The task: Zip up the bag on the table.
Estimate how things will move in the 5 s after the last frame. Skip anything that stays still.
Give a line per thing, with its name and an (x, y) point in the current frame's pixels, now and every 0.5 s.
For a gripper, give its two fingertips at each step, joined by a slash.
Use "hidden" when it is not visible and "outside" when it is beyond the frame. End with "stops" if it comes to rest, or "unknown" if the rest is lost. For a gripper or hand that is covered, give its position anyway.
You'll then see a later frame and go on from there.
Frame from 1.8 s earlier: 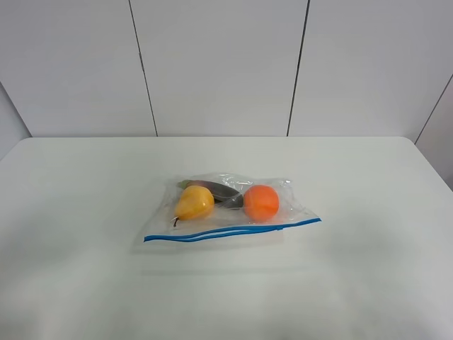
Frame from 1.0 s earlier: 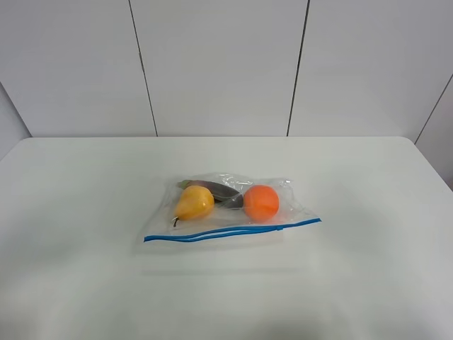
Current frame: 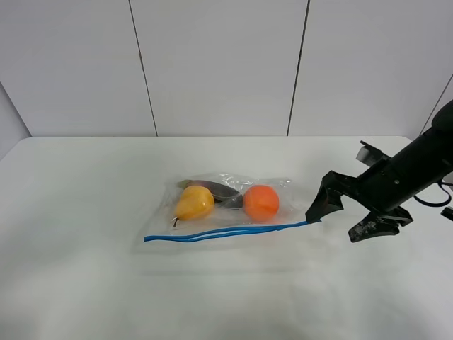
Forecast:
clear zip bag of produce with blue zipper: (228, 207) (228, 207) (228, 206) (228, 205) (227, 205) (226, 204) (221, 194) stops
right gripper: (307, 221)/(351, 239) (300, 216)/(326, 234) (295, 212)/(309, 228) (296, 212)/(304, 223) (297, 213)/(301, 219) (295, 210)/(298, 215) (289, 181)/(291, 186) stops

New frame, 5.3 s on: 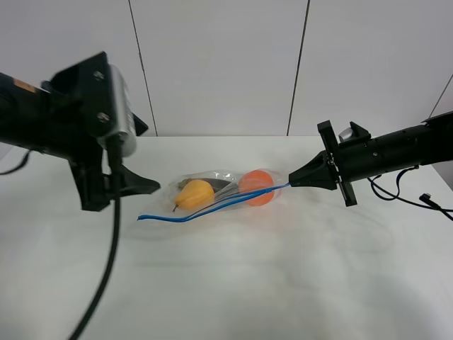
clear zip bag of produce with blue zipper: (221, 194) (221, 194) (221, 194) (221, 194) (221, 194) (221, 194) (221, 193) (224, 189) (227, 184) stops
left gripper: (160, 186)/(148, 127) (255, 215)/(247, 169) (263, 206)/(256, 176) (272, 198)/(266, 184) (272, 193)/(269, 187) (268, 189)/(267, 186) (264, 185)/(263, 182) (227, 182)/(226, 179) (183, 180)/(182, 177) (161, 173)/(159, 170) (153, 175)/(152, 172)

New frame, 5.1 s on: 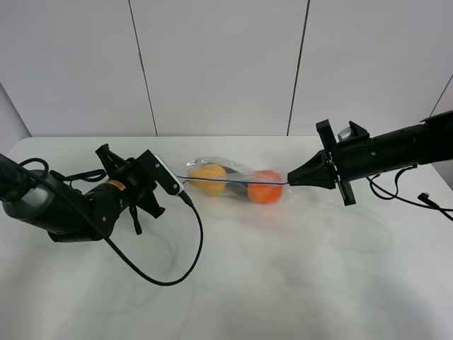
clear zip bag of produce with blue zipper: (228, 183) (228, 184) (228, 184) (228, 184) (228, 184) (228, 184) (228, 184) (228, 184) (229, 186) (231, 188) (233, 191)
left gripper: (152, 175)/(151, 172) (144, 189)/(127, 167) (131, 188)/(117, 174) (118, 190)/(92, 184) (105, 193)/(57, 195) (70, 229)/(27, 231) (33, 271)/(0, 273) outside outside outside outside
right gripper: (287, 180)/(290, 185) (288, 180)/(290, 185) (288, 180)/(290, 185) (288, 180)/(290, 185) (288, 180)/(290, 185) (288, 180)/(290, 185) (288, 180)/(290, 185) (288, 180)/(291, 185) (303, 186)/(314, 190) (334, 196)/(363, 200) (364, 207)/(412, 209)

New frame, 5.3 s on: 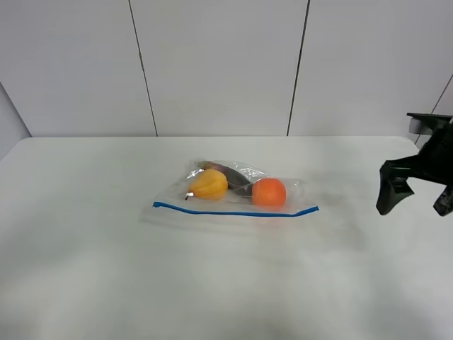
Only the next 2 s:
right gripper: (381, 213)/(440, 215) (416, 275)/(452, 277) (436, 287)/(452, 292) outside outside

